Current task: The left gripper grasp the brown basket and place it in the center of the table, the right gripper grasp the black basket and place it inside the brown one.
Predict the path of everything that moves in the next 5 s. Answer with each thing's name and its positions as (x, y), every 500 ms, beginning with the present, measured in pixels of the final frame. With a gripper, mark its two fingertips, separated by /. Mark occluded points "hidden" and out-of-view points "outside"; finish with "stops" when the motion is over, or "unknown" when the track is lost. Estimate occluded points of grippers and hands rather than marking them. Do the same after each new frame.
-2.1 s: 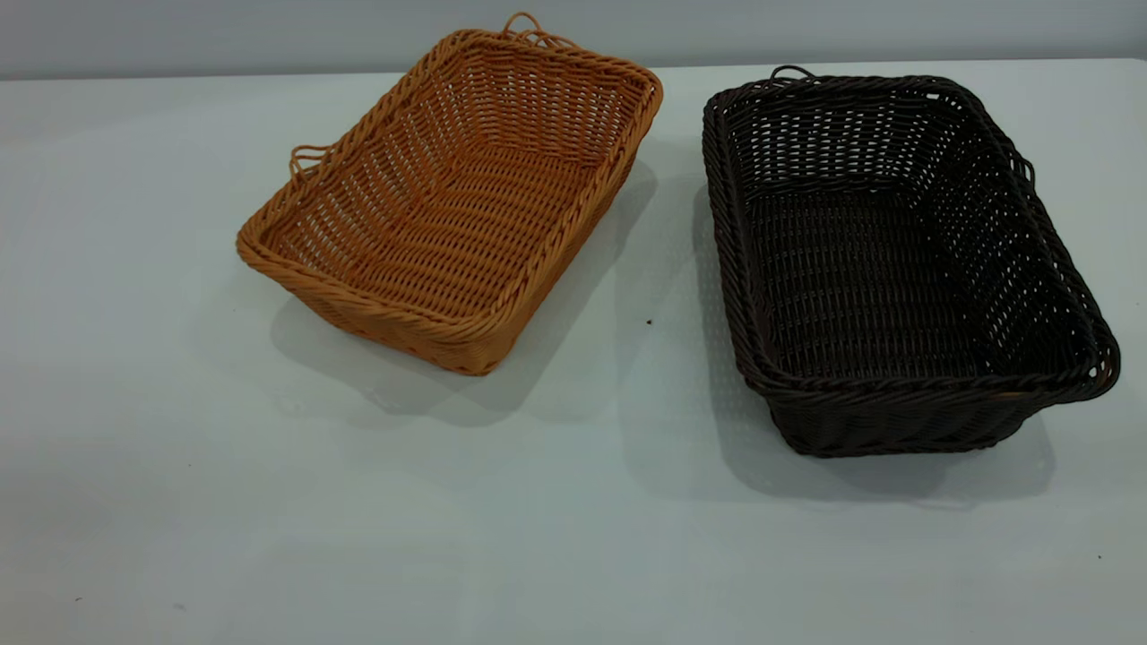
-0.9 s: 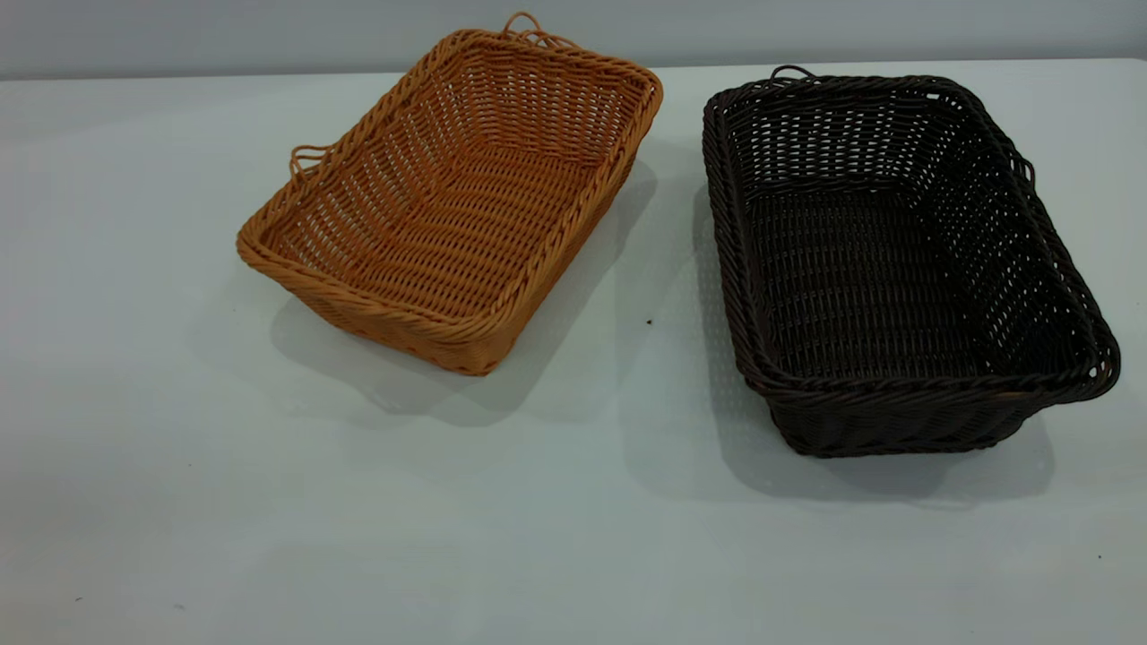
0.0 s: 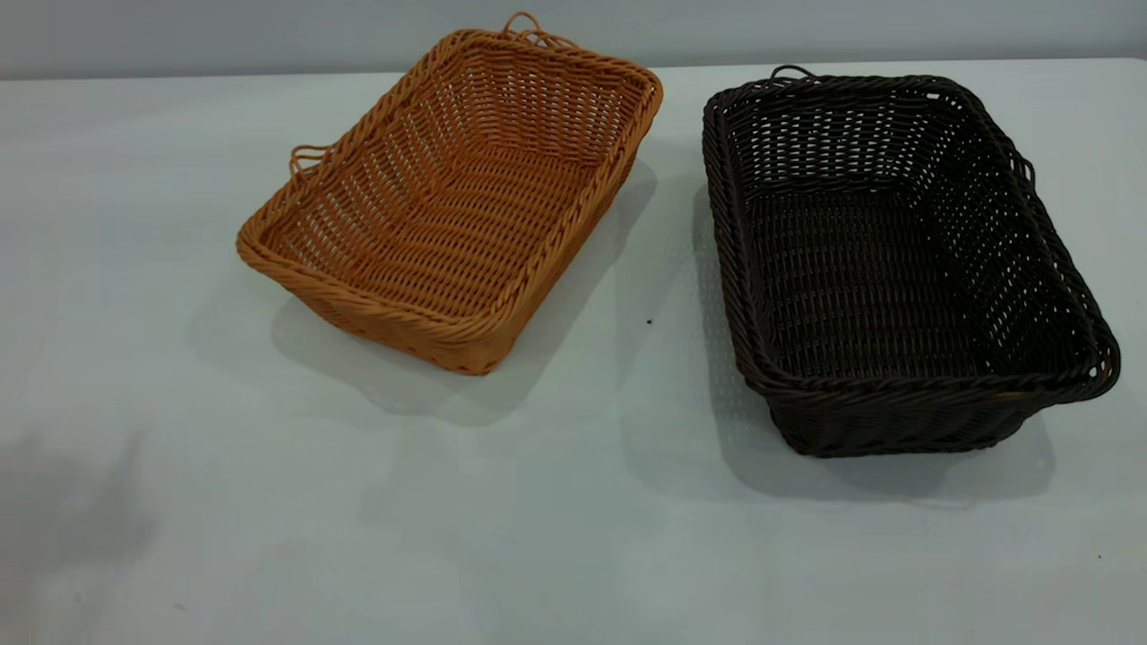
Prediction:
brown wicker basket: (455, 201) (455, 201) (455, 201) (455, 201) (458, 164) (462, 118) (463, 91) (455, 154) (497, 259) (566, 321) (568, 319)
black wicker basket: (898, 262) (898, 262) (898, 262) (898, 262) (892, 258) (884, 253) (873, 243) (943, 149) (1041, 32) (1002, 30) (867, 67)
robot's left gripper: outside outside (328, 94)/(386, 107) (382, 158)/(420, 168) (400, 51)/(408, 53) outside outside (422, 58)/(427, 63) (566, 187)/(565, 194) (628, 196)/(629, 239) outside
robot's right gripper: outside outside outside outside (947, 254)/(1028, 349) (826, 374)/(887, 465) (874, 388)/(913, 430) (1101, 301)/(1110, 310) outside outside (1102, 115)/(1108, 125)

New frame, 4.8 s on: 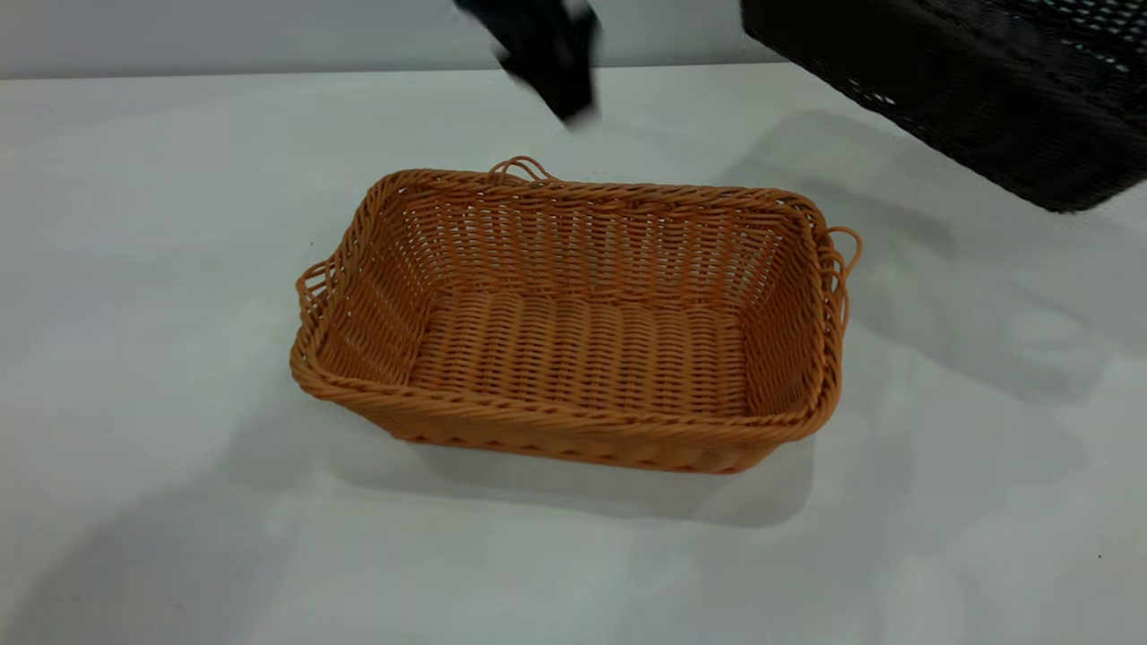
black wicker basket: (977, 41) (709, 107) (612, 179) (577, 246) (577, 276) stops
robot's left gripper: (550, 76)/(583, 121) outside outside outside outside outside outside outside outside outside outside
robot's right gripper: outside (913, 161)/(921, 170) (780, 213)/(790, 218) (807, 272)/(818, 277) (770, 267)/(812, 287) (862, 50)/(937, 88) outside outside outside outside outside

